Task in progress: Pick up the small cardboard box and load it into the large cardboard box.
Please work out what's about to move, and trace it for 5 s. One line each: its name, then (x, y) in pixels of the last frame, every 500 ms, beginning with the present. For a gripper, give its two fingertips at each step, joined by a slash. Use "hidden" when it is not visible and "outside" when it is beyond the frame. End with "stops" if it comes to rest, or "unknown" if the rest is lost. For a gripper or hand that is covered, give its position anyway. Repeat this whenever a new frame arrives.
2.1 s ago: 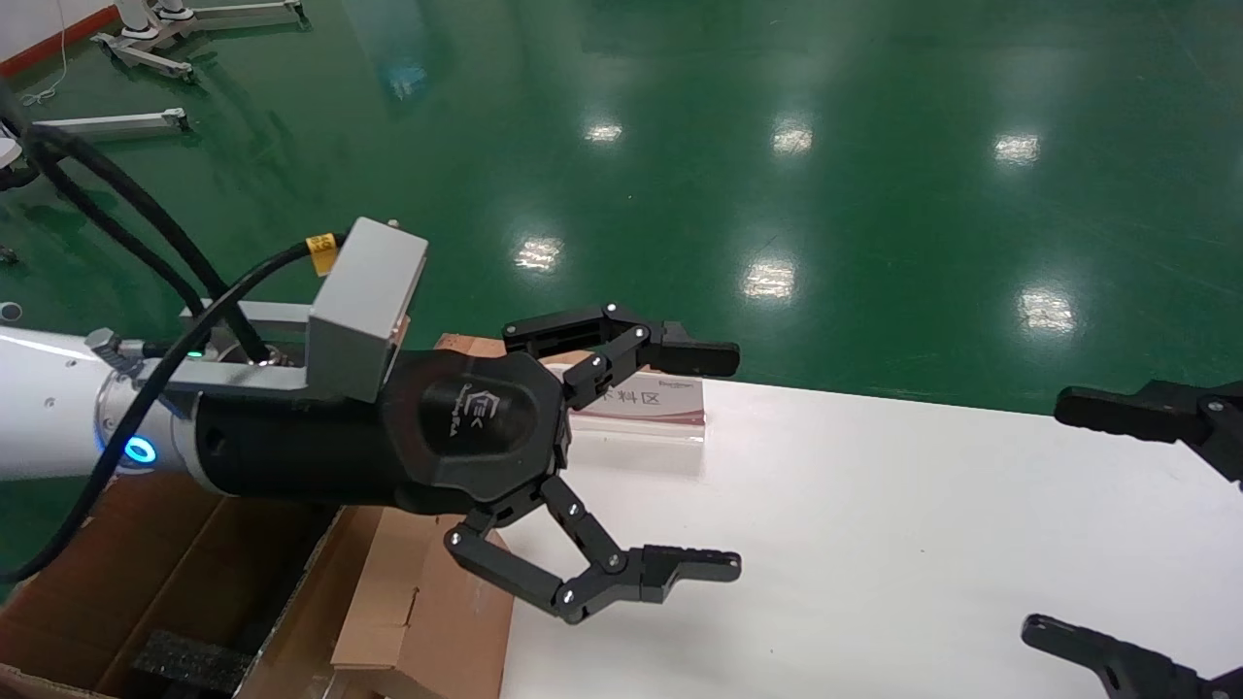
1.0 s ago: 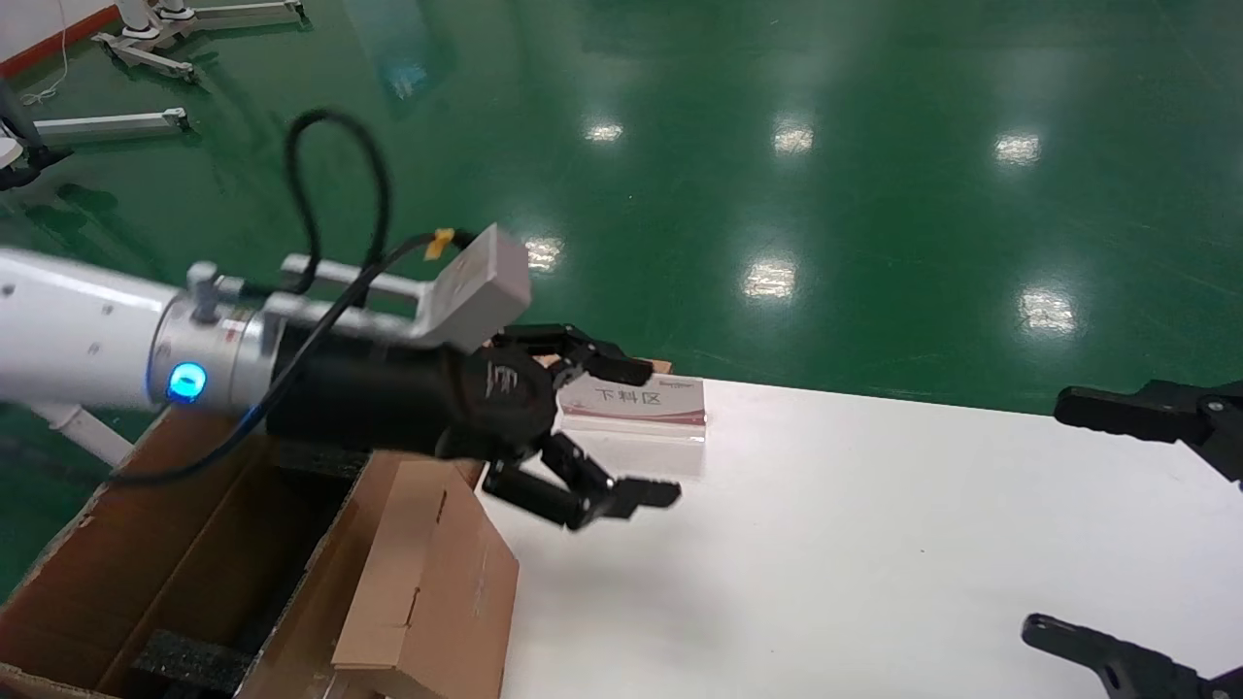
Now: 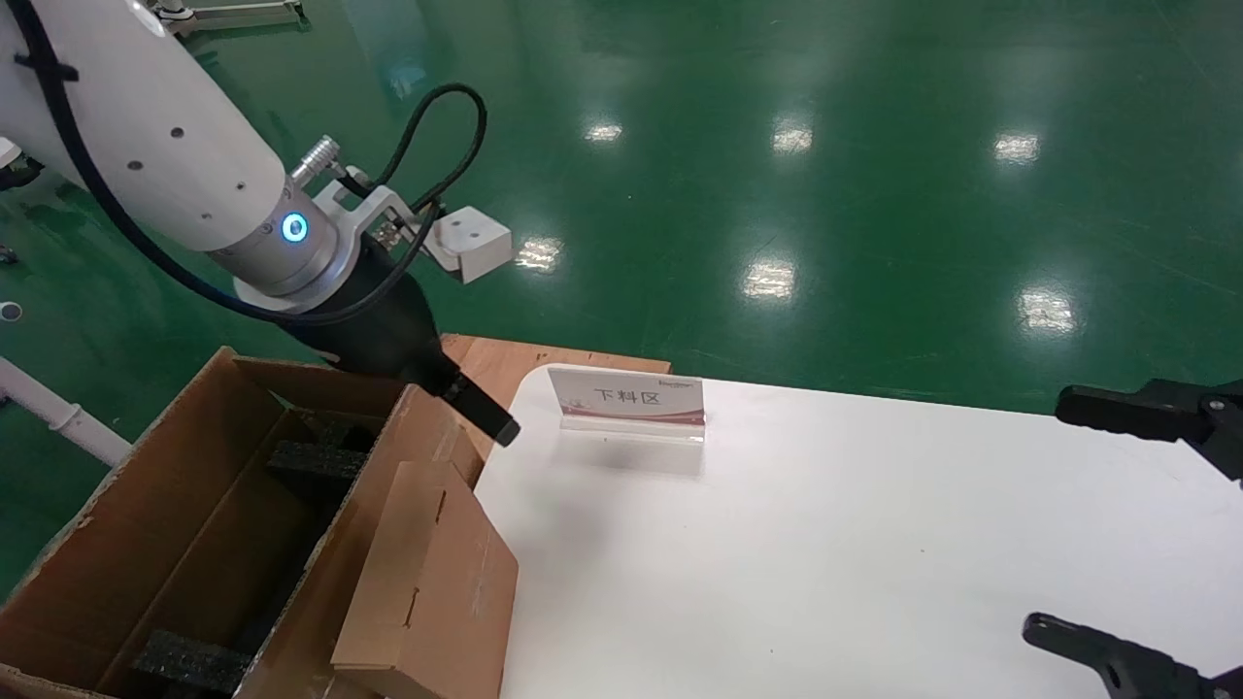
small cardboard box: (427, 594) (427, 594) (427, 594) (427, 594) (427, 594) (424, 593) (415, 582) (426, 394) (356, 319) (219, 392) (110, 455)
robot's left gripper: (529, 445)/(478, 390) (487, 498)/(428, 447) (459, 537)/(398, 489) (455, 563)/(396, 514) (456, 563)/(398, 515) (453, 562)/(404, 521) (446, 554)/(419, 532) (458, 410)/(447, 403) (320, 208)/(310, 201) (154, 331)/(145, 323) (146, 433)/(137, 428)
robot's right gripper: (1037, 637)/(1058, 402) (1037, 637)/(1058, 402) (1036, 637)/(1058, 402) (1037, 636)/(1059, 402) (1034, 631)/(1056, 404) (1015, 598)/(1034, 419) (994, 538)/(1005, 458) (993, 506)/(995, 485) (993, 501)/(994, 490) (993, 507)/(995, 484) (996, 544)/(1007, 453)

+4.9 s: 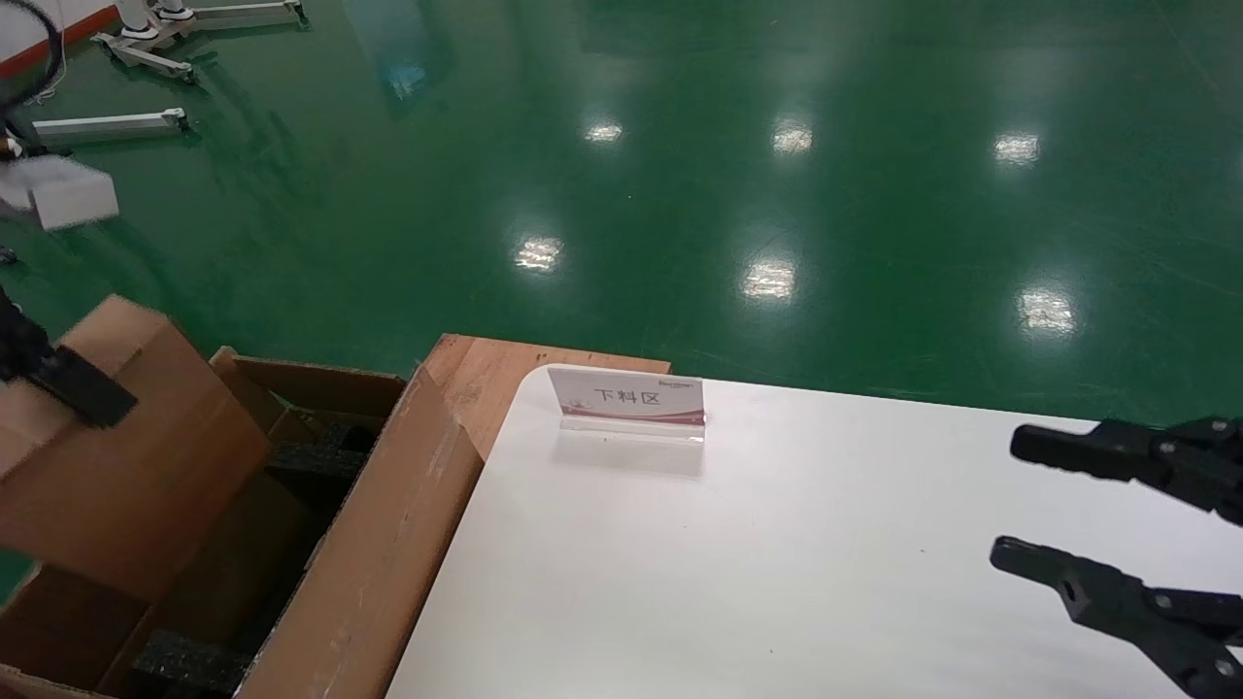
small cardboard box: (109, 450) (117, 471) (125, 492) (131, 502) (134, 504) (139, 521) (172, 534) (206, 547) (236, 559) (251, 568) (266, 577)
robot's left gripper: (140, 420)/(130, 414) (183, 465)/(174, 460) (186, 482)/(178, 478) (177, 472)/(169, 468) (172, 478)/(164, 475) (169, 492)/(161, 488) (170, 496)/(162, 492) (174, 497)/(156, 490) (185, 499)/(142, 481) (279, 410)/(227, 378) (396, 320)/(351, 284)
robot's right gripper: (994, 533)/(1003, 462) (1012, 592)/(1031, 423) (1032, 629)/(1054, 405) stops

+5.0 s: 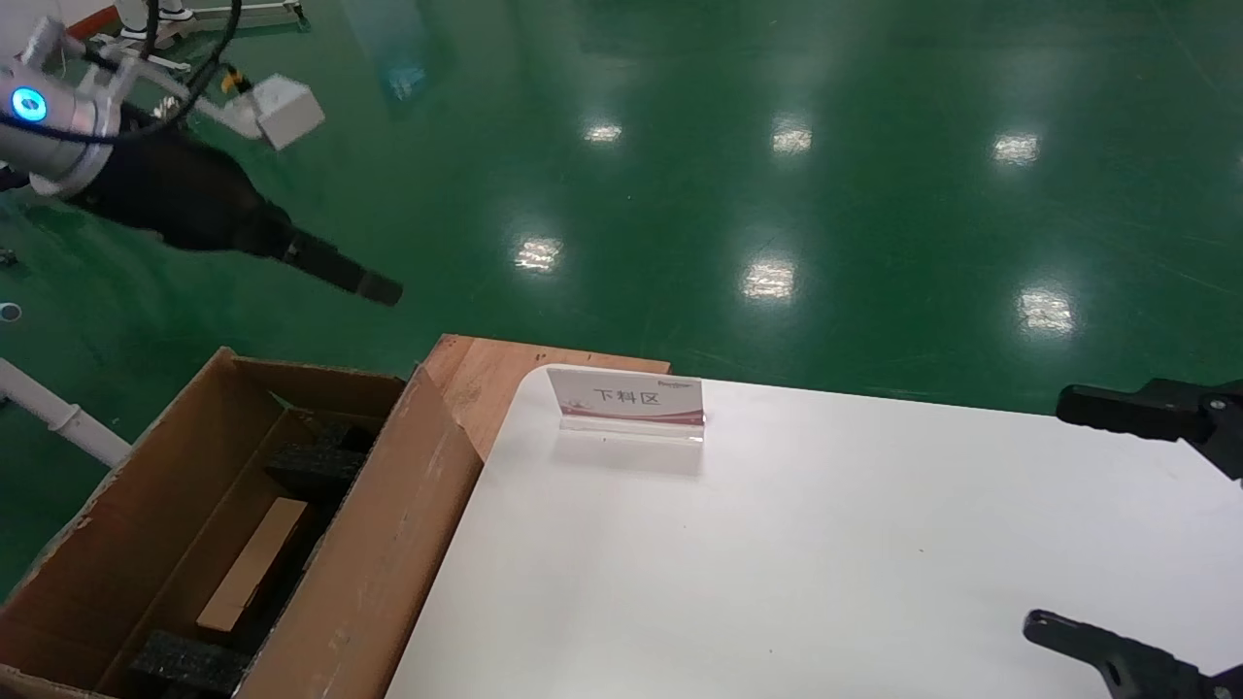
robot's left gripper: (396, 320)/(351, 284) (534, 385)/(501, 341) (683, 479)/(662, 412) (768, 536)/(759, 429) (755, 563)/(758, 403) (717, 570)/(722, 388) (724, 572)/(729, 392) stops

